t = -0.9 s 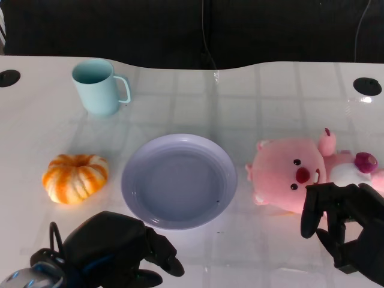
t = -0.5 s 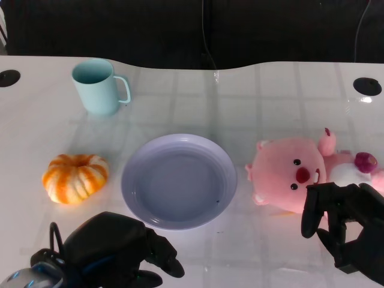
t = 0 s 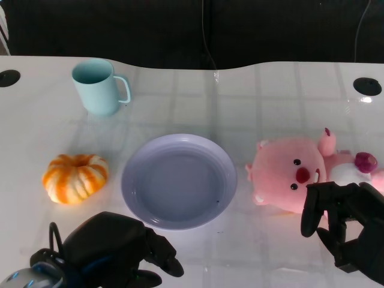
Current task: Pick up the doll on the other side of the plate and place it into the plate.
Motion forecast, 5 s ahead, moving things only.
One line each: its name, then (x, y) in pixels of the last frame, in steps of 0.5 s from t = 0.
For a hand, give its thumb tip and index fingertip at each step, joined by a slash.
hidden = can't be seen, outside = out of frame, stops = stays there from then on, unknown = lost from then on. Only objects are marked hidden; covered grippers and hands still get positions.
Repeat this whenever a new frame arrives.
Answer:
pink plush doll: (312, 176) (312, 176) (312, 176) (312, 175) (315, 168) (319, 161) (320, 156) (319, 155) (318, 156) (304, 150) (243, 127)
left robot hand: (161, 280)/(182, 274) (161, 280)/(182, 274) (161, 280)/(182, 274) (162, 282)/(183, 276) (165, 283)/(186, 277) (165, 286)/(186, 280) (165, 287)/(186, 281) (165, 287)/(188, 284) stops
right robot hand: (317, 229)/(306, 235) (314, 214)/(298, 195) (320, 212)/(311, 162) (328, 221)/(320, 159) (333, 207)/(328, 157) (332, 190)/(333, 146) (329, 172)/(332, 138) (327, 163)/(330, 139) (326, 158)/(329, 141) (313, 151)/(316, 139) (261, 135)/(266, 123)

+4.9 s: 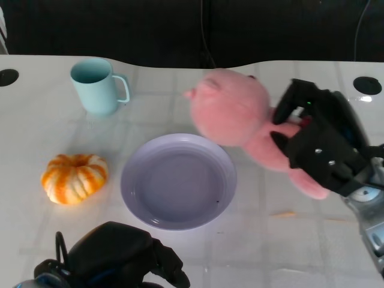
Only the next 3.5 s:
pink plush doll: (254, 125) (200, 136) (170, 171) (181, 185) (184, 187) stops
right robot hand: (271, 133)/(276, 122) (221, 141)/(224, 128) (193, 166)/(181, 140) (205, 151)/(191, 105) (244, 161)/(228, 123) (277, 180)/(261, 156) (293, 203)/(279, 191) (309, 226)/(296, 227)

